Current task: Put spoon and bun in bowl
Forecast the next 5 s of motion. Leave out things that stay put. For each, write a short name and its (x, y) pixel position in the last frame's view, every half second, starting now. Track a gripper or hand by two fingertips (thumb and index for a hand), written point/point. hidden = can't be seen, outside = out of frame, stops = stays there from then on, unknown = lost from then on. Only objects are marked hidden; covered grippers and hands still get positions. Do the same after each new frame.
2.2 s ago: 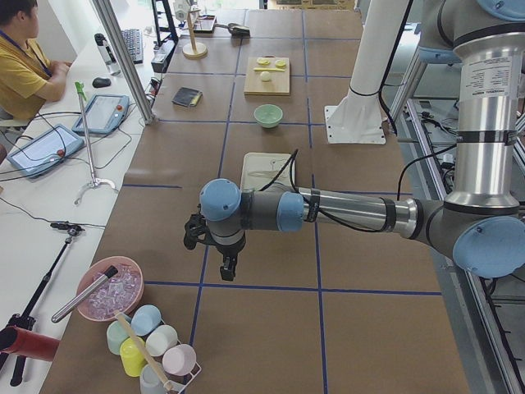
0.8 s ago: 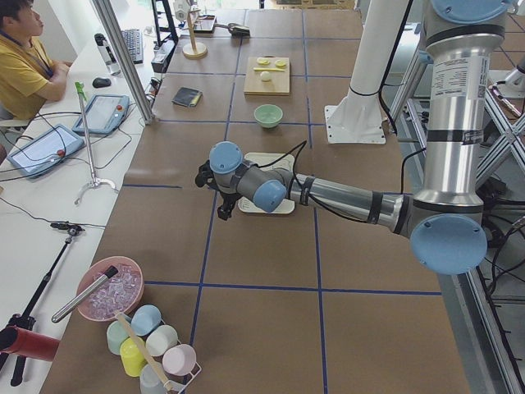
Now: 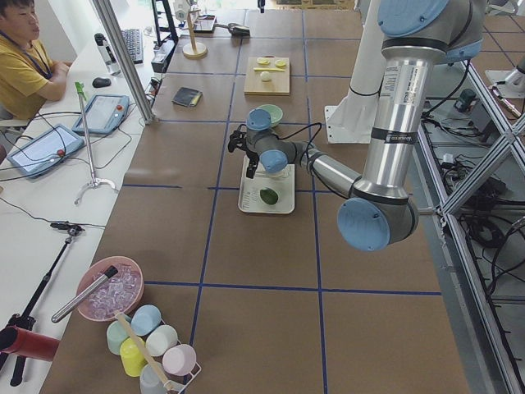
white spoon: (265, 173) (265, 173) (265, 173) (265, 173) (265, 173) (266, 172) (268, 160) (266, 123) (264, 118) (261, 116) (259, 114)
robot's left gripper: (251, 177)/(258, 160) (249, 173)/(254, 159) (250, 176)/(255, 164) (251, 177)/(255, 167) (253, 178)/(256, 168) (255, 176)/(257, 170) (259, 165)/(260, 162) (254, 126)/(255, 123) (255, 109)/(255, 106) (258, 110)/(259, 106) (250, 116)/(254, 103)
robot's right gripper: (264, 15)/(261, 10) (264, 16)/(262, 11) (265, 17)/(262, 12) (265, 17)/(262, 13) (265, 18)/(262, 13) (265, 18)/(262, 13) (264, 18)/(262, 13) (264, 18)/(261, 14) (263, 18)/(261, 14) (263, 18)/(260, 15) (257, 23)/(254, 19)

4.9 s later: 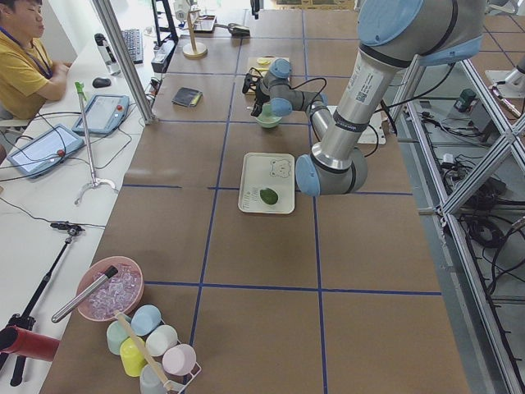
person's hand: (63, 64)/(69, 67) (63, 64)/(69, 67) (63, 64)/(69, 67) (63, 64)/(69, 67) (51, 51)/(58, 52) (33, 34)/(43, 32) (29, 29)/(39, 27) stops
robot's left gripper: (253, 115)/(256, 102) (236, 130)/(243, 118) (232, 134)/(239, 122) (232, 135)/(239, 122) (232, 134)/(239, 122) (232, 134)/(239, 122) (232, 132)/(239, 120) (231, 126)/(238, 113) stops
robot's right gripper: (258, 21)/(256, 17) (253, 42)/(252, 37) (259, 70)/(260, 63) (265, 79)/(265, 72) (265, 80)/(266, 73) (266, 80)/(266, 75) (265, 80)/(266, 76) (257, 84)/(259, 80) (257, 98)/(260, 95) (264, 108)/(267, 105) (266, 112)/(269, 108)

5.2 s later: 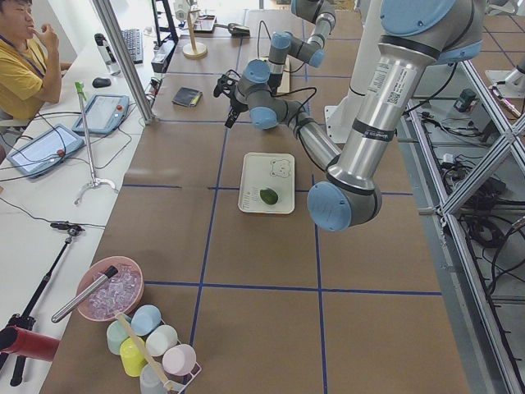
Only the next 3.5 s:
person's hand: (31, 30)/(41, 26) (30, 33)/(40, 28) (32, 32)/(38, 28) (35, 31)/(37, 27) (35, 30)/(37, 26) (41, 28)/(44, 25) stops
robot's left gripper: (228, 126)/(236, 112) (227, 141)/(236, 128) (200, 182)/(215, 167) (179, 232)/(199, 214) (205, 264)/(220, 239) (212, 274)/(225, 248) (215, 279)/(227, 252) (218, 265)/(226, 238)
robot's right gripper: (265, 112)/(270, 107) (262, 97)/(267, 92) (244, 59)/(249, 54) (242, 30)/(243, 22) (249, 17)/(248, 10) (251, 14)/(251, 8) (251, 14)/(251, 8) (257, 12)/(256, 7)

